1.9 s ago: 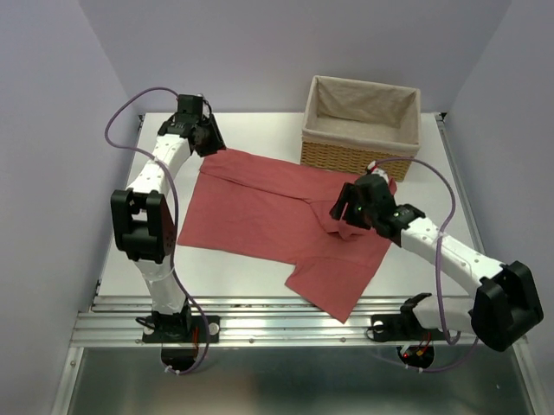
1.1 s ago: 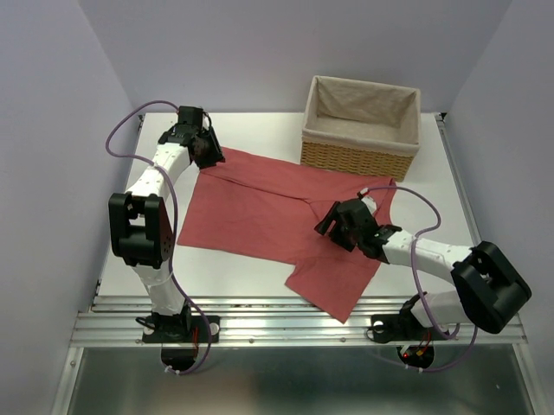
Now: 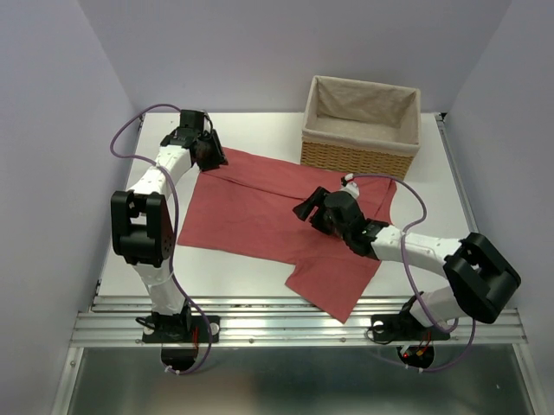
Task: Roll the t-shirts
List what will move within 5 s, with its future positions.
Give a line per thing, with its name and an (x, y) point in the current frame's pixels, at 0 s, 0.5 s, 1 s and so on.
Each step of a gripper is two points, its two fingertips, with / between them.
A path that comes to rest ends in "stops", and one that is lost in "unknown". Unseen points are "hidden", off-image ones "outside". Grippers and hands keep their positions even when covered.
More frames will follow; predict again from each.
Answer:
robot's left gripper: (219, 166)/(227, 163) (219, 166)/(228, 163) (220, 166)/(228, 163) (221, 167)/(229, 164) (221, 166)/(229, 163) (220, 166)/(229, 163) (225, 166)/(233, 163) (229, 178)/(237, 176) (230, 177)/(238, 174) (227, 168)/(235, 165) (202, 174)/(213, 170)
robot's right gripper: (295, 208)/(310, 217) (337, 221)/(350, 227) (340, 236)/(358, 238) (346, 235)/(353, 236) (351, 232)/(351, 232) (350, 236)/(362, 236) (365, 214)/(376, 219) (365, 211)/(369, 214) (364, 203)/(368, 205) (366, 202)/(371, 206) (355, 211)/(366, 216)

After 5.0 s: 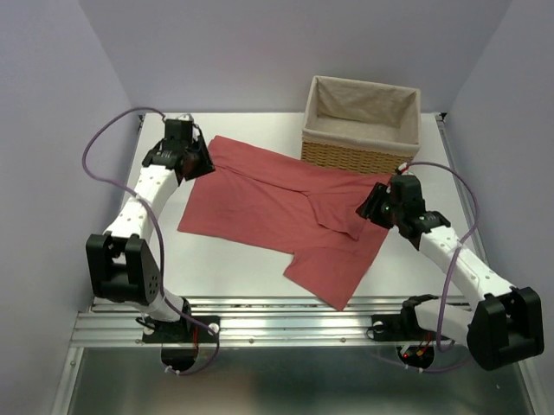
robot's left gripper: (202, 174)/(213, 170) (183, 235)/(194, 225) (189, 227)/(194, 223) (189, 219)/(189, 219) (186, 228)/(186, 228) (187, 225)/(187, 225) (188, 222)/(188, 222) (188, 220)/(188, 220) stops
robot's right gripper: (355, 211)/(366, 216) (335, 228)/(351, 233) (336, 227)/(353, 232) (340, 234)/(361, 240) (350, 190)/(369, 199) (352, 191)/(370, 201) (350, 165)/(368, 175) (348, 151)/(366, 161) (354, 158)/(372, 169) (334, 221)/(356, 226) (316, 277)/(337, 273)

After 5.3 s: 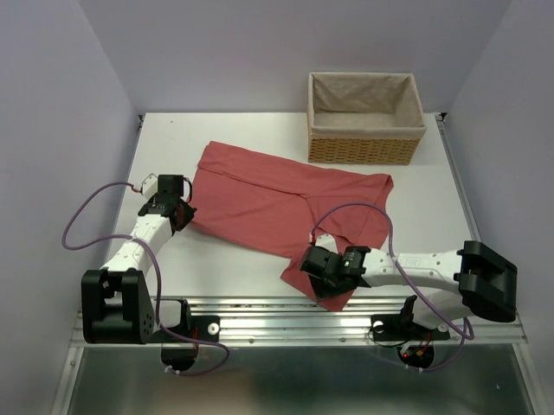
robot's right gripper: (319, 294)/(336, 288) (327, 291)/(328, 290) (322, 285)/(334, 282) (350, 227)/(363, 231) (352, 230)/(360, 234) (351, 237)/(355, 240) (355, 236)/(355, 236) (361, 244)/(365, 246) (332, 260)/(341, 261) (324, 290)/(337, 288) (329, 290)/(329, 290)

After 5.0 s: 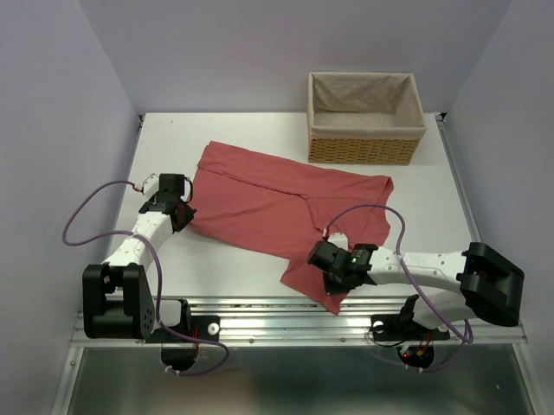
red t-shirt: (291, 217) (293, 210) (291, 202) (291, 204) (291, 207) (289, 199) (288, 196) stops
robot's left gripper: (185, 219)/(185, 219) (185, 206)/(185, 206) (188, 197)/(188, 197) (186, 215)/(186, 215) (186, 218)/(186, 218) (188, 196)/(188, 196) (197, 189)/(197, 189) (204, 182)/(204, 182) (203, 182)/(203, 182) (205, 181)/(205, 180) (187, 174)/(205, 163)
robot's right gripper: (329, 290)/(329, 290) (334, 260)/(334, 260) (342, 226)/(342, 226) (346, 244)/(346, 244) (348, 246)/(348, 246) (351, 222)/(351, 222) (354, 208)/(354, 208) (357, 204)/(357, 204) (360, 205)/(360, 205) (360, 206)/(360, 206) (356, 196)/(377, 199)

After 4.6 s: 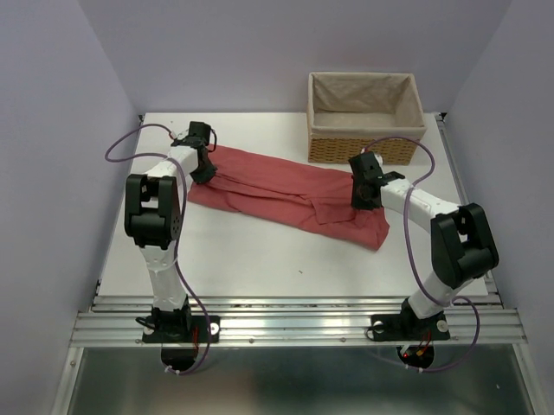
robot's left gripper: (203, 182)/(208, 180) (185, 178)/(203, 167) (188, 210)/(204, 199) (199, 203)/(199, 203) (199, 203)/(199, 203) (198, 203)/(198, 203) (197, 204)/(197, 204) (194, 216)/(197, 214) (184, 188)/(192, 182) (186, 192)/(195, 186) (186, 192)/(195, 186)
robot's right gripper: (360, 206)/(362, 206) (357, 195)/(378, 199) (349, 217)/(371, 227) (358, 233)/(375, 249) (365, 243)/(376, 256) (378, 239)/(378, 239) (382, 234)/(382, 234) (378, 236)/(390, 247) (361, 206)/(377, 218) (349, 202)/(367, 215) (341, 190)/(358, 202)

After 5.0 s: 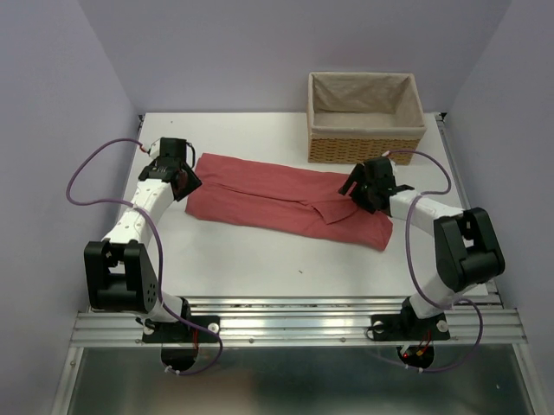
red t-shirt: (288, 200) (288, 200) (288, 200) (288, 198) (287, 196) (287, 196) (287, 196) (288, 199) (290, 202) (287, 214) (280, 219)
robot's left gripper: (186, 192)/(195, 186) (186, 194)/(195, 188) (187, 195)/(195, 189) (187, 194)/(196, 188) (188, 193)/(196, 187) (187, 193)/(196, 187) (210, 185)/(218, 181) (222, 167)/(230, 166) (222, 193)/(229, 192) (226, 234)/(234, 233) (225, 189)/(235, 186)
robot's right gripper: (341, 190)/(358, 202) (337, 165)/(353, 177) (343, 197)/(361, 210) (332, 201)/(349, 214) (328, 193)/(344, 206) (321, 163)/(335, 176) (339, 179)/(359, 190) (358, 207)/(384, 217) (358, 212)/(383, 221) (351, 201)/(376, 209) (344, 173)/(371, 181)

